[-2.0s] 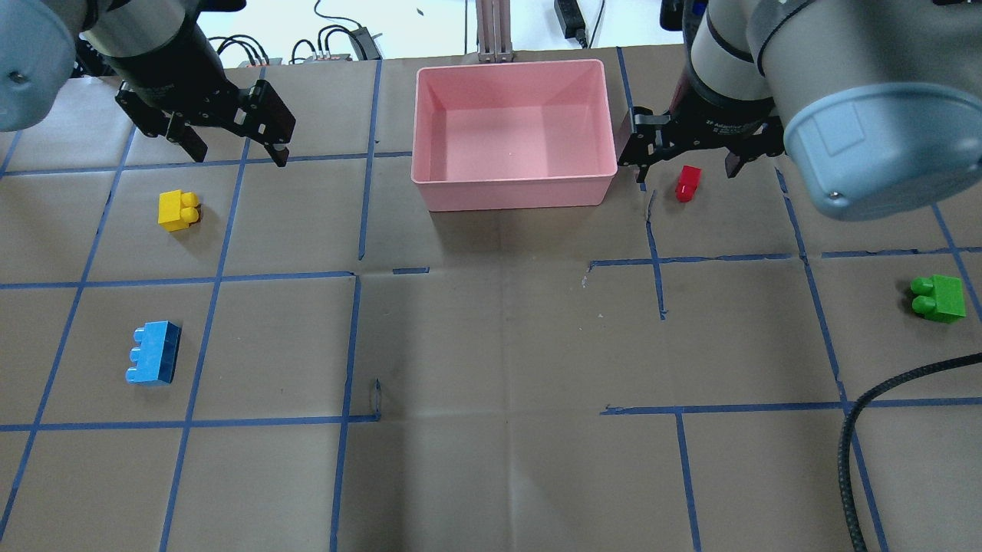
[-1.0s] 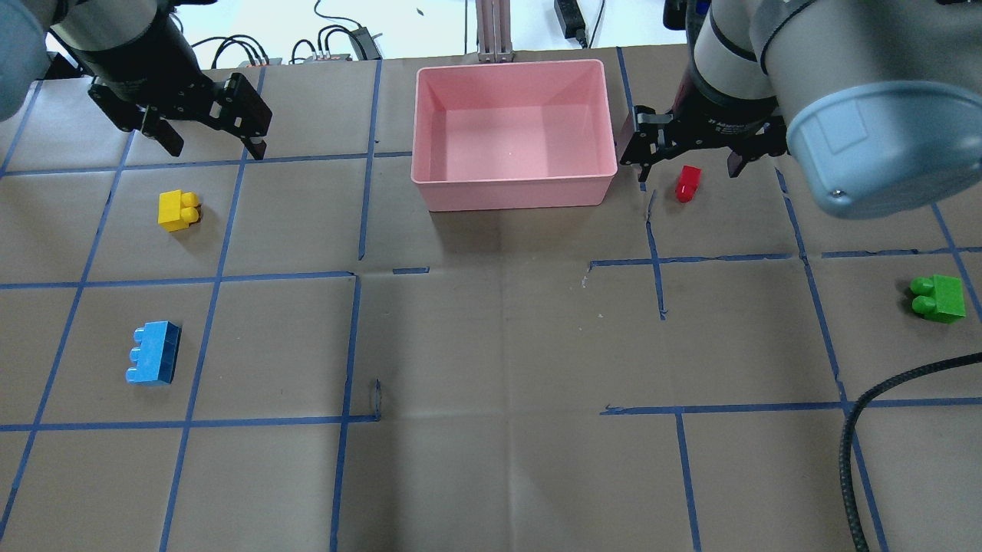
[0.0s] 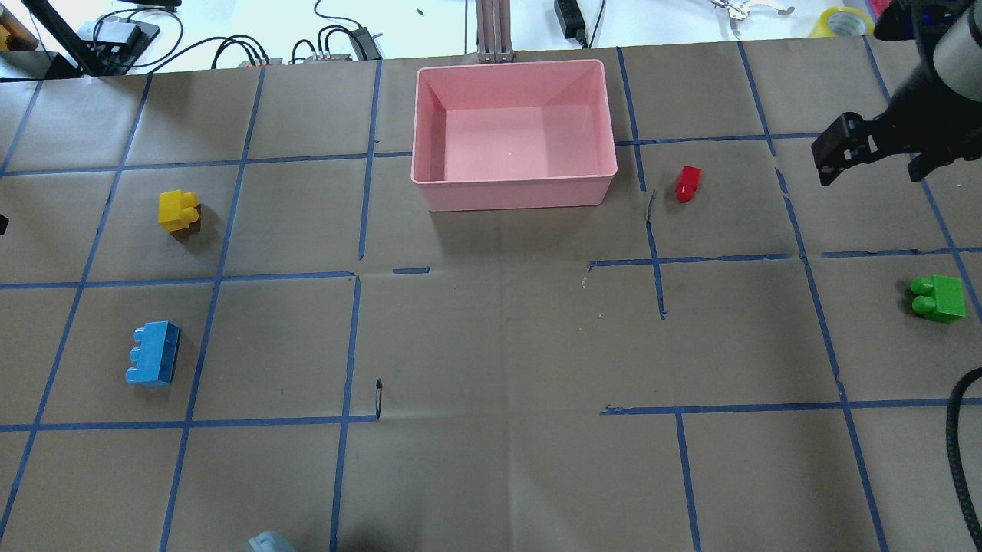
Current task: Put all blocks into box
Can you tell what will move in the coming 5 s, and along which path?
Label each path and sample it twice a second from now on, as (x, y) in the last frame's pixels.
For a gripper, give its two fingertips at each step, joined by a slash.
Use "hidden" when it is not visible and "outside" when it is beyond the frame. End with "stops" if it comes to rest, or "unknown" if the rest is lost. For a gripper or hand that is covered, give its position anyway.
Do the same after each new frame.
blue block: (153, 353) (153, 353) (153, 353) (153, 353) (153, 353) (153, 353) (153, 353) (153, 353) (123, 322) (90, 253) (177, 143)
robot's left gripper: outside/(6, 231) outside/(62, 268) (65, 306)/(124, 296) (104, 324)/(159, 314) (124, 335)/(177, 325) (134, 339)/(185, 331) (140, 342)/(186, 335) (147, 342)/(181, 337) (132, 326)/(167, 320) (79, 244)/(118, 239) (162, 134)/(202, 129)
robot's right gripper: (825, 175)/(908, 172) (897, 172)/(980, 177) (926, 228)/outside (924, 253)/outside (915, 266)/(977, 265) (918, 280)/(978, 281) (913, 288)/(971, 291) (912, 292)/(969, 295) (916, 294)/(964, 296) (924, 296)/(955, 297) (927, 295)/(958, 297)

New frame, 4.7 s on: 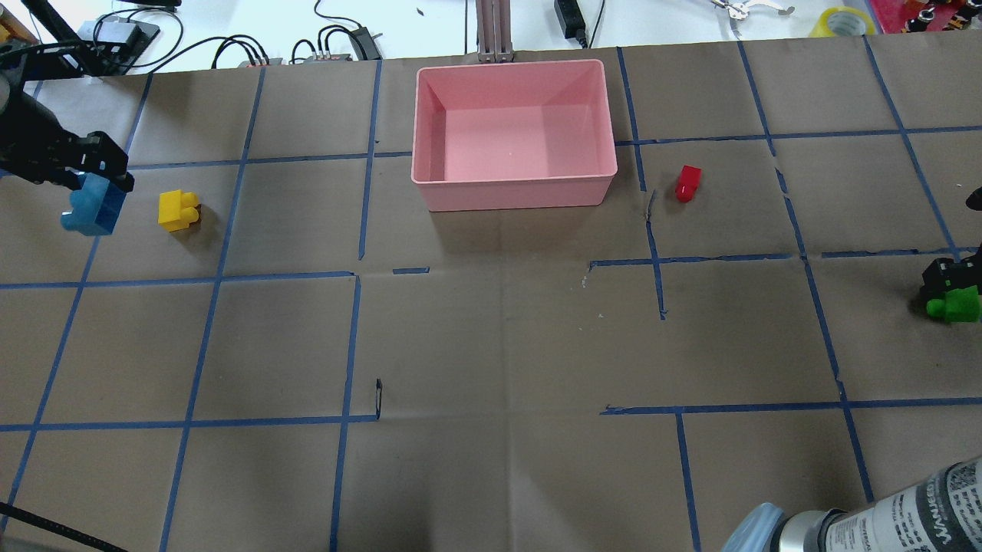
blue block: (94, 204) (242, 119) (380, 83) (434, 74) (431, 71) (416, 62) (412, 64) (438, 88) (460, 125) (465, 153) (465, 153)
green block: (956, 302) (956, 302) (958, 300) (959, 297) (957, 295) (960, 292) (964, 270) (959, 206) (830, 141) (665, 101) (555, 73)
robot's left gripper: (92, 196)/(132, 191) (229, 105)/(269, 99) (373, 72)/(411, 67) (413, 68)/(450, 62) (413, 68)/(450, 62) (392, 55)/(430, 50) (383, 50)/(421, 45) (414, 78)/(450, 73) (426, 91)/(475, 84) (341, 49)/(399, 40) (191, 35)/(252, 27)
robot's right gripper: (926, 296)/(958, 297) (927, 295)/(959, 296) (931, 292)/(963, 293) (936, 287)/(970, 288) (941, 283)/(969, 284) (956, 279)/(963, 279) (963, 270)/(966, 270) (951, 191)/(955, 191) (817, 121)/(820, 121) (662, 80)/(664, 81) (547, 50)/(550, 52)

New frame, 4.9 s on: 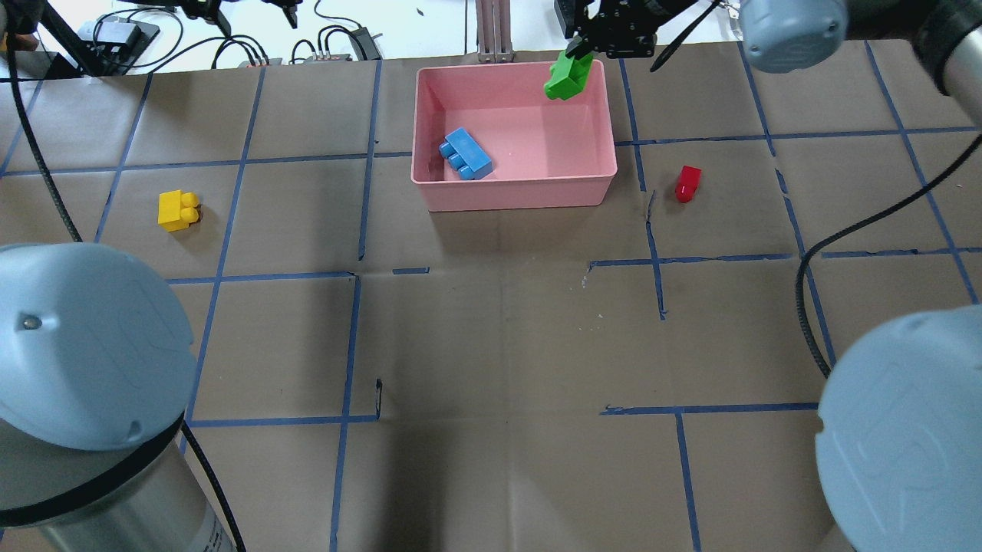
green block: (569, 75) (535, 88) (544, 128) stops
yellow block: (178, 210) (178, 210) (178, 210) (178, 210) (178, 210) (178, 210) (178, 210) (178, 210) (174, 211) (166, 199) (160, 149)
red block: (687, 182) (687, 182) (687, 182) (687, 182) (687, 182) (687, 182) (687, 182) (687, 182) (689, 183) (694, 182) (701, 167)
robot's left gripper: (227, 34)/(287, 25) (116, 60)/(176, 54) (79, 98)/(136, 90) (96, 150)/(150, 140) (132, 187)/(182, 177) (152, 214)/(200, 204) (152, 212)/(200, 203) (155, 213)/(199, 204) (157, 211)/(193, 204) (156, 204)/(187, 199) (135, 153)/(169, 148)
robot's right gripper: (569, 54)/(571, 56) (523, 52)/(528, 56) (514, 41)/(553, 67) (622, 57)/(680, 71) (698, 120)/(756, 124) (690, 151)/(744, 159) (677, 173)/(727, 181) (671, 183)/(718, 191) (671, 183)/(716, 191) (680, 185)/(702, 189) (686, 171)/(706, 174)

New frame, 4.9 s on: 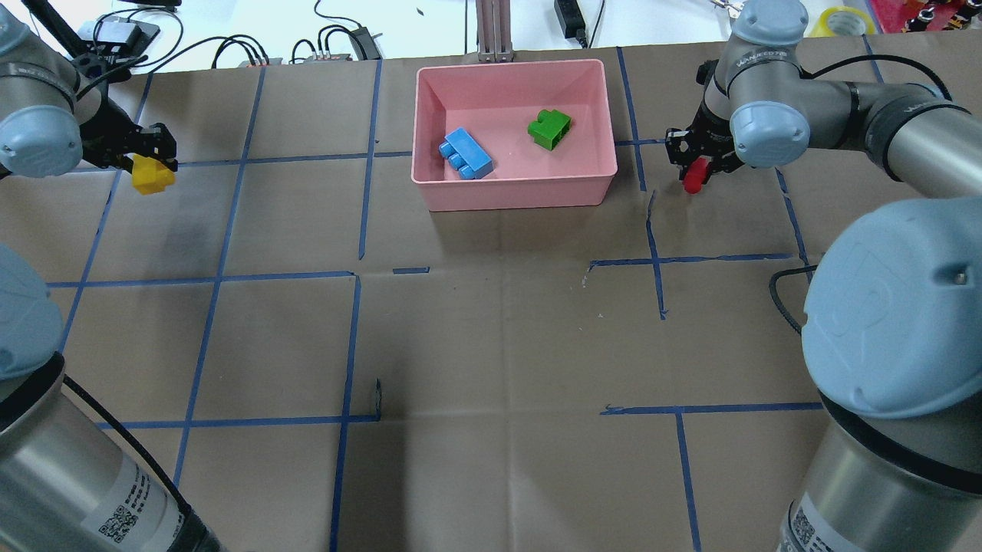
yellow block: (150, 173) (187, 80) (353, 62) (400, 81) (446, 102) (491, 122) stops
red block: (697, 175) (713, 143) (692, 97) (643, 97) (593, 98) (544, 98) (526, 141) (522, 166) stops
robot's left gripper: (140, 173)/(173, 168) (171, 85)/(207, 78) (335, 65)/(370, 54) (427, 94)/(461, 84) (430, 90)/(479, 76) (346, 69)/(401, 55) (241, 61)/(302, 55) (202, 100)/(274, 92) (198, 142)/(275, 135) (219, 151)/(297, 153) (214, 166)/(288, 173)
robot's right gripper: (684, 177)/(703, 181) (698, 147)/(719, 151) (676, 99)/(697, 105) (615, 79)/(633, 89) (563, 91)/(580, 103) (529, 94)/(546, 107) (511, 88)/(550, 116) (552, 80)/(603, 99) (616, 67)/(680, 70) (654, 124)/(730, 121) (678, 205)/(758, 199)

